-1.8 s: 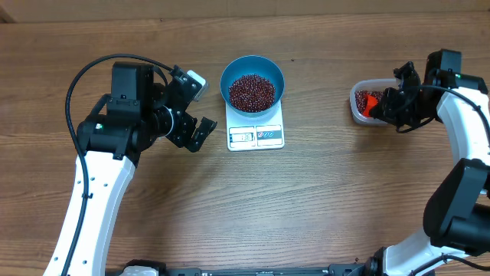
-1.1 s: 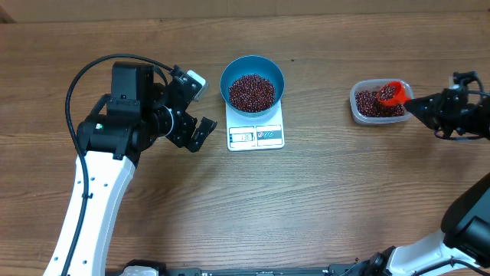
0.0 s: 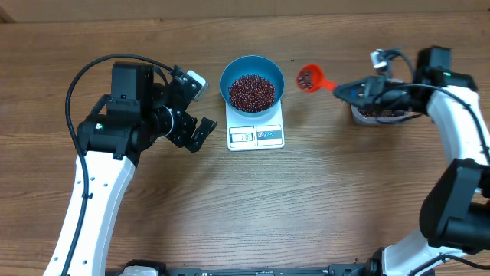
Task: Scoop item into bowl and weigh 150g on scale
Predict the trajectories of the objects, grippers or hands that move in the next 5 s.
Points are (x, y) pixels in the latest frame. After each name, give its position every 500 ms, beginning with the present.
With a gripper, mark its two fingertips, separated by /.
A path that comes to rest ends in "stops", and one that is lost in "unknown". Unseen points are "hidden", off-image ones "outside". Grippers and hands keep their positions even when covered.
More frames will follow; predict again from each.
red scoop with blue handle: (319, 83) (277, 83) (273, 84) (276, 81) (274, 81) stops
robot's right gripper: (333, 90)/(333, 90) (295, 90)/(295, 90) (288, 91)/(288, 91) (289, 87)/(289, 87) (282, 87)/(282, 87) (270, 87)/(270, 87) (271, 90)/(271, 90) (276, 88)/(276, 88) stops

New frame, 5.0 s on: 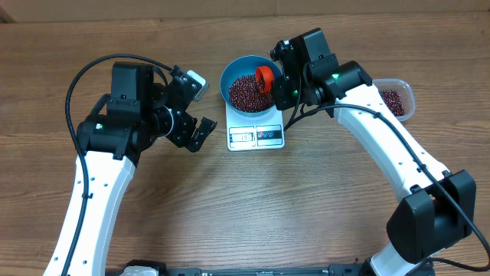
red scoop with blue handle: (270, 81) (269, 81) (269, 81) (268, 81) (266, 83) (266, 85) (276, 75) (333, 59) (377, 79) (400, 96) hidden
robot's right gripper: (275, 90)/(275, 90) (275, 90)/(275, 90) (275, 90)/(275, 90) (274, 89)/(274, 89) (272, 92)/(272, 92) (272, 93)/(272, 93) (286, 82)/(286, 82) (346, 66)/(346, 66) (392, 87)/(392, 87) (393, 101)/(393, 101) (389, 99)/(389, 99)

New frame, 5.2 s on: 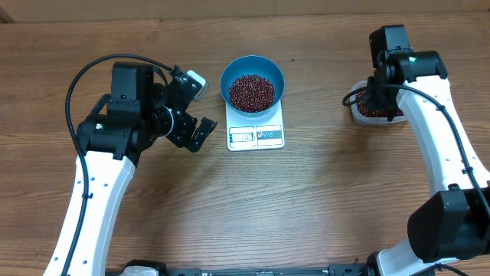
robot's right gripper: (389, 100)/(389, 100) (380, 91)/(382, 92) (360, 96)/(387, 117) (375, 106)/(406, 129) (387, 114)/(421, 136) (390, 103)/(430, 121) (389, 145)/(433, 162) (387, 124)/(431, 136) (362, 130)/(406, 127) (353, 141)/(395, 132) (346, 153)/(386, 145)

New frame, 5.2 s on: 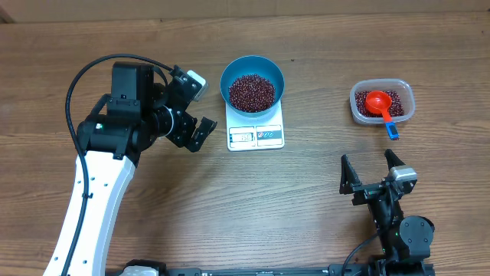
robot's left gripper: (182, 101)/(214, 125) (182, 101)/(214, 125) (182, 101)/(214, 125) (177, 100)/(210, 124) (137, 95)/(184, 115) (130, 132)/(176, 142) (124, 153)/(168, 155) (123, 163)/(164, 159) stops

